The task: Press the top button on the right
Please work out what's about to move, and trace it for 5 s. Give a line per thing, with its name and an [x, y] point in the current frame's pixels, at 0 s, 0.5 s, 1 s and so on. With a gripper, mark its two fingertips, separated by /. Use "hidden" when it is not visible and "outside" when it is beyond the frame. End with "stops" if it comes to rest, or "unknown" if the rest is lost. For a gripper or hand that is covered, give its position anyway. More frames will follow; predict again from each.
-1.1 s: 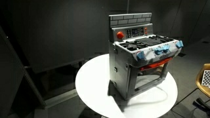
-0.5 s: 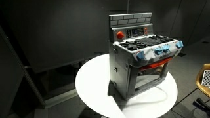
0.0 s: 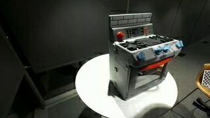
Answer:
black robot gripper: outside outside outside [162, 11]/[177, 10] [163, 16]/[177, 15] [163, 17]/[178, 16] [160, 18]/[175, 18] [152, 23]/[167, 24] [150, 25]/[164, 26] [147, 28]/[161, 28] [147, 29]/[161, 29]

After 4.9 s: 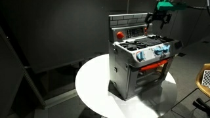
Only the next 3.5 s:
black robot gripper: [147, 29]/[161, 29] [147, 29]/[160, 29] [145, 29]/[159, 30] [147, 27]/[161, 28] [149, 26]/[163, 26] [153, 25]/[167, 24] [160, 24]/[173, 22] [165, 23]/[178, 21]

